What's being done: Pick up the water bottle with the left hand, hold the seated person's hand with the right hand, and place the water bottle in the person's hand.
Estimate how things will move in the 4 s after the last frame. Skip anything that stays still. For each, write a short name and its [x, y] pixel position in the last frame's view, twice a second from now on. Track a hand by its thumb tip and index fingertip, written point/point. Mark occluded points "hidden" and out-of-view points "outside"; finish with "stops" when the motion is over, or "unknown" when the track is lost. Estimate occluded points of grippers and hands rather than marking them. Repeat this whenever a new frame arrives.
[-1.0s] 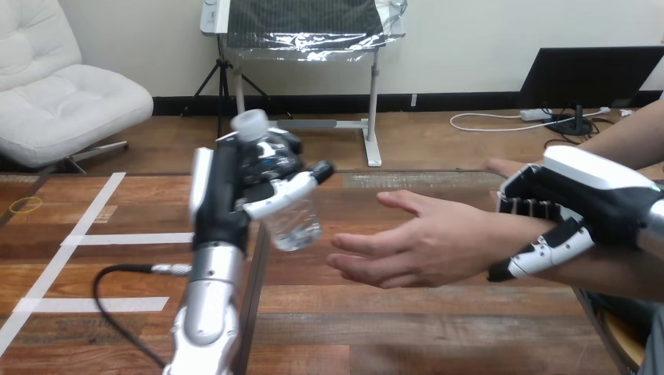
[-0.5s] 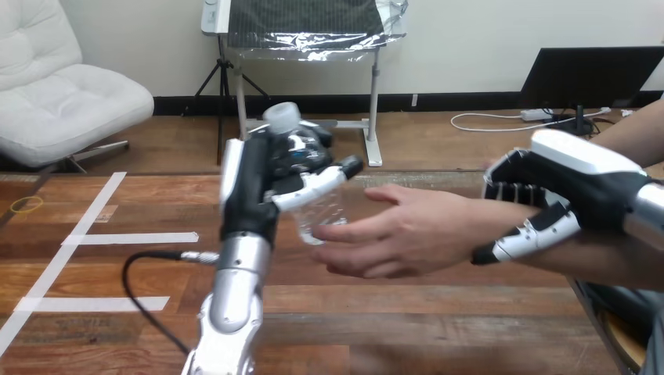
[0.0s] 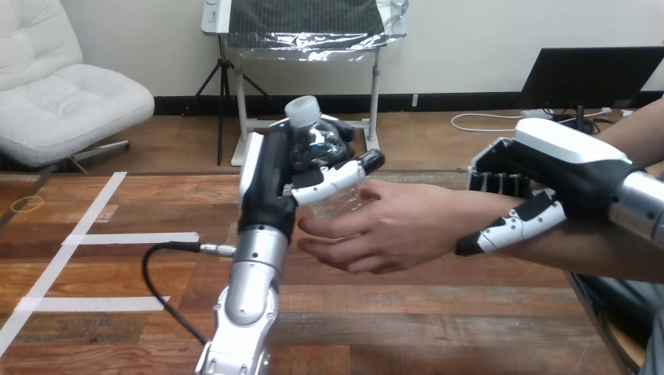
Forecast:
clear plastic water bottle: [323, 170] [326, 172] [326, 175] [326, 178] [327, 178] [333, 180] [337, 182] [340, 184] [343, 185]
left robot hand: [379, 156]/[350, 132] [384, 156]/[355, 133] [383, 161]/[354, 137] [383, 164]/[353, 141] [385, 164]/[355, 142] [388, 163]/[365, 147] [375, 144]/[364, 131] [358, 121]/[360, 110] [340, 97]/[356, 88]
right robot hand: [458, 248]/[470, 192] [448, 242]/[462, 187] [441, 242]/[454, 187] [435, 243]/[447, 189] [435, 244]/[447, 190] [436, 248]/[442, 196] [440, 246]/[437, 196] [446, 242]/[431, 194] [451, 238]/[425, 192]
person's left hand: [355, 186]/[299, 223] [351, 184]/[305, 216] [351, 188]/[306, 218] [351, 190]/[306, 220] [352, 191]/[307, 220] [354, 193]/[310, 221] [358, 195]/[312, 223] [362, 196]/[313, 225] [365, 197]/[314, 227]

